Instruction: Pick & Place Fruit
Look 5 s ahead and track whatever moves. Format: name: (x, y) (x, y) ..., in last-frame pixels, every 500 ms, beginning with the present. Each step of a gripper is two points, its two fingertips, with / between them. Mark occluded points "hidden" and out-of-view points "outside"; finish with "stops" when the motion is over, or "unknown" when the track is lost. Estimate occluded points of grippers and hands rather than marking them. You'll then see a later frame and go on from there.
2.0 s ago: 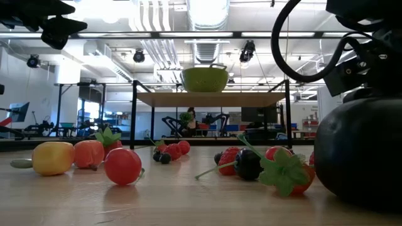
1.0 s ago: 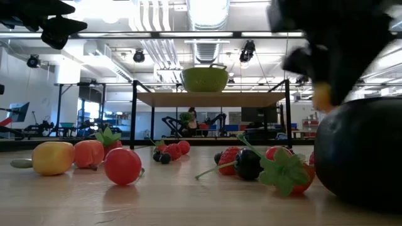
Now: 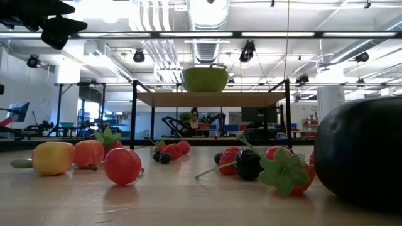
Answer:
yellow-red toy fruit: (210, 1) (216, 24) (219, 45) (221, 61) hidden hidden hidden hidden hidden hidden hidden
robot's right gripper: outside/(208, 1) (211, 31)/(213, 33) (216, 52)/(218, 53) (217, 63)/(220, 64) (218, 71)/(221, 72) (216, 70)/(224, 72) (201, 29)/(208, 33) (205, 0)/(207, 9) outside/(221, 9) (271, 31)/(262, 44) (287, 80)/(276, 86)

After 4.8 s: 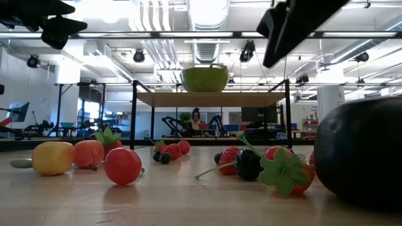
black cherry with green stem: (249, 164) (249, 164) (249, 164) (249, 164) (249, 164) (242, 165) (217, 168) (239, 169) (243, 170) stops
red cherry: (278, 160) (278, 160) (278, 160) (278, 160) (273, 160) (271, 161) (255, 164) (236, 164) (231, 164) stops
dark toy fruit: (286, 157) (286, 157) (286, 157) (286, 157) hidden hidden (281, 157) (279, 157) (278, 157) (278, 157) (262, 134)
robot's right gripper: (277, 56)/(267, 66) (298, 105)/(284, 110) (304, 138)/(286, 139) (294, 147)/(280, 146) (290, 164)/(276, 160) (287, 163)/(280, 161) (291, 162)/(282, 160) (286, 158)/(272, 157) (283, 175)/(272, 171) (277, 169)/(270, 168) (269, 155)/(261, 153)

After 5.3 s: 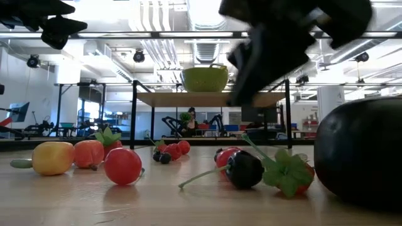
dark toy fruit: (236, 99) (179, 25) (190, 40) (201, 54) hidden hidden hidden hidden hidden hidden hidden
robot's right gripper: (234, 104)/(229, 105) (175, 22)/(174, 28) (179, 33)/(181, 37) (198, 59)/(201, 61) (203, 65)/(208, 67) (206, 53)/(212, 57) (221, 33)/(221, 38) (285, 53)/(277, 61) (336, 43)/(307, 60) (358, 108)/(316, 115) (361, 147)/(315, 144)

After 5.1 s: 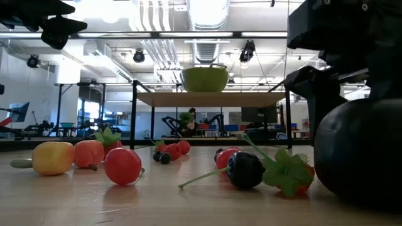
red toy berry: hidden hidden hidden hidden hidden (264, 78) (227, 42) (209, 28) (208, 38) (210, 52) (211, 60)
robot's right gripper: (361, 153)/(315, 147) (345, 160)/(311, 154) (345, 183)/(311, 172) (339, 178)/(321, 174) (334, 175)/(318, 171) (282, 109)/(268, 112) (222, 41)/(217, 46) (202, 24)/(202, 28) (205, 47)/(208, 49) (209, 56)/(212, 58) (207, 62)/(210, 64)

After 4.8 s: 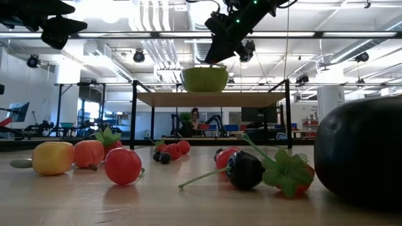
robot's right gripper: (207, 62)/(210, 63) (207, 64)/(211, 67) (198, 30)/(203, 36) outside outside (229, 45)/(227, 51) (230, 95)/(227, 97) (220, 130)/(220, 128) (217, 150)/(218, 147) (216, 160)/(216, 157) (214, 160)/(215, 157)

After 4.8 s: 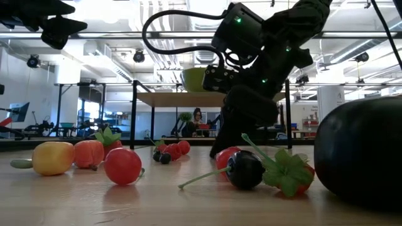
small dark berry: (220, 159) (220, 158) (220, 158) (219, 150) (216, 132) (211, 90) (205, 32) (207, 31) (213, 49) hidden hidden
robot's right gripper: (213, 162)/(214, 158) (215, 159)/(215, 158) (217, 160)/(217, 158) (217, 160)/(217, 159) (215, 151)/(215, 151) (207, 95)/(206, 96) (199, 22)/(199, 24) (205, 33)/(205, 34) (210, 50)/(211, 51) (210, 54)/(211, 55) (206, 44)/(207, 45)

